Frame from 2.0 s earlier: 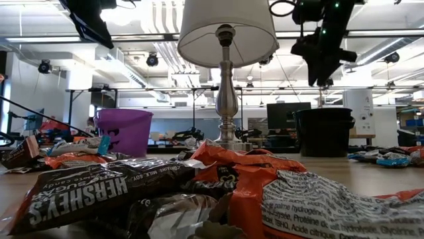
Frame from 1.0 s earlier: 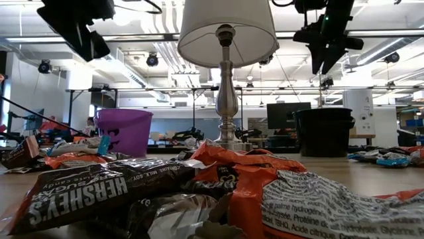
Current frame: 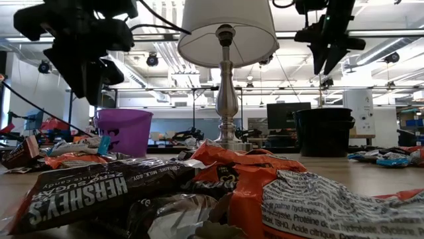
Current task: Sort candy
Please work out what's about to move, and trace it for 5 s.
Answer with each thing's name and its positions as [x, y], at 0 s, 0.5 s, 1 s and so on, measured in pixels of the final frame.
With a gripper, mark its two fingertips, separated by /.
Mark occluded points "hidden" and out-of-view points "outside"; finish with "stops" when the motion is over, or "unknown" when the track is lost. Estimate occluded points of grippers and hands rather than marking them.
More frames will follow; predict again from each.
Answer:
blue and white wrapped candy bar: [79, 147] [79, 147] [80, 148] [82, 149] [86, 136] [91, 123] [107, 96] [142, 46] [169, 17] [180, 9] [185, 11]
robot's left gripper: [94, 104]/[84, 99] [86, 129]/[76, 125] [77, 147]/[64, 143] [83, 153]/[74, 153] [77, 162]/[73, 162] [81, 144]/[81, 144] [107, 84]/[107, 84] [140, 45]/[140, 45] [167, 21]/[167, 21] [177, 13]/[177, 13] [183, 14]/[183, 14]
robot's right gripper: [316, 73]/[323, 74] [318, 74]/[325, 74] [318, 74]/[325, 74] [318, 74]/[325, 74] [321, 74]/[328, 74] [321, 74]/[328, 75] [314, 61]/[320, 67] [288, 25]/[293, 36] outside/[252, 3] outside outside

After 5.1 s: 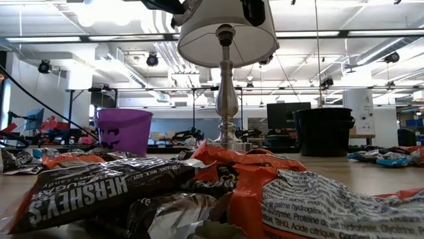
blue and white wrapped candy bar: [186, 11] [189, 8] [196, 5] [203, 6] [206, 7] [238, 19] [302, 60] [324, 77] [330, 85] hidden hidden
robot's left gripper: [183, 13]/[183, 13] [188, 9]/[188, 9] outside [202, 2]/[202, 2] outside [173, 7]/[168, 2] [141, 32]/[134, 28] [128, 36]/[122, 32] [128, 35]/[122, 31] [127, 35]/[121, 31] [113, 29]/[106, 25]
robot's right gripper: outside outside/[204, 4] outside/[204, 3] outside/[202, 0] outside [231, 12]/[231, 13] [296, 58]/[296, 58] [311, 73]/[312, 73] [317, 81]/[318, 81] [311, 81]/[318, 81] [335, 73]/[343, 75]

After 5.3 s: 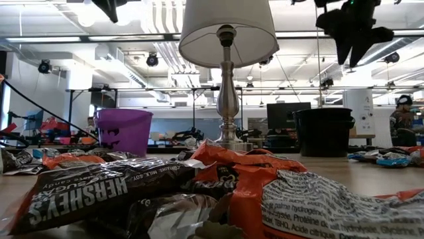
dark brown wrapped candy: [189, 157] [189, 157] [189, 157] [189, 157] [189, 158] [189, 158] [189, 159] [185, 151] [172, 97] [109, 39] [25, 17]
robot's left gripper: [116, 21]/[109, 14] [128, 67]/[121, 62] [152, 82]/[144, 78] [172, 113]/[165, 110] [198, 133]/[193, 132] [199, 154]/[193, 155] [202, 166]/[200, 167] [192, 154]/[192, 154] [169, 99]/[169, 99] [97, 40]/[97, 40] outside

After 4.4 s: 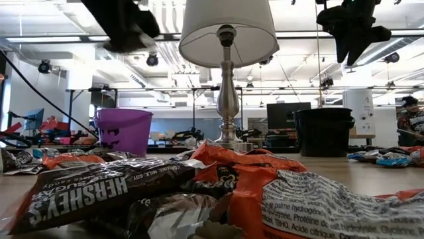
dark brown wrapped candy: [128, 43] [32, 20] [3, 9] hidden hidden hidden hidden hidden hidden hidden hidden
robot's left gripper: [121, 47]/[121, 47] [4, 20]/[4, 20] outside outside outside [25, 12]/outside [43, 21]/[32, 12] [39, 15]/[26, 5] [34, 13]/[21, 2] stops
robot's right gripper: [339, 62]/[347, 64] [339, 62]/[346, 64] [337, 62]/[345, 64] [336, 52]/[343, 58] [340, 30]/[346, 40] [361, 15]/[366, 26] [386, 17]/[392, 28] outside outside outside outside

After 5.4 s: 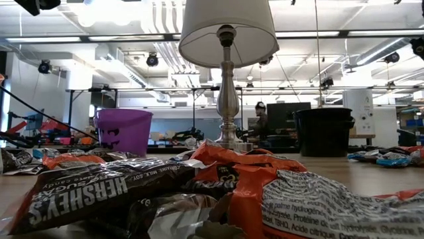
grey wrapped candy bar: hidden hidden hidden hidden [375, 64] [352, 69] [329, 73] [315, 76] hidden hidden hidden
robot's left gripper: [32, 12]/[19, 2] [32, 12]/[19, 1] [32, 11]/[19, 1] [35, 11]/[22, 1] [37, 11]/[25, 1] [49, 14]/[41, 5] [66, 16]/[62, 10] [65, 17]/[61, 11] [68, 18]/[65, 12] [98, 2]/outside [149, 27]/[144, 20]
robot's right gripper: outside outside outside outside [361, 68]/[361, 68] [327, 63]/[328, 63] [315, 79]/[315, 79] [314, 79]/[319, 80] [324, 76]/[331, 76] [334, 57]/[342, 58] [335, 56]/[342, 58]

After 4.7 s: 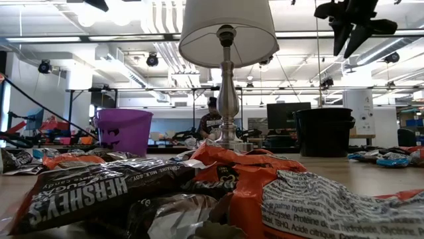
small brown chocolate bar: hidden hidden hidden hidden hidden hidden [182, 129] [141, 86] [118, 65] [106, 58] [99, 62]
robot's left gripper: [109, 11]/[103, 7] [167, 52]/[162, 46] [196, 94]/[191, 90] [208, 136]/[203, 136] [206, 156]/[202, 156] [202, 156]/[202, 156] [184, 119]/[184, 119] [133, 80]/[133, 80] [109, 63]/[109, 63] [100, 59]/[100, 59] [92, 62]/[92, 62]
robot's right gripper: [335, 55]/[343, 57] [336, 55]/[343, 57] [342, 55]/[349, 57] [343, 54]/[350, 56] [343, 54]/[350, 56] [343, 54]/[349, 56] [343, 54]/[349, 56] [343, 54]/[350, 56] [363, 51]/[371, 53] [371, 46]/[381, 50] [383, 72]/[394, 74]

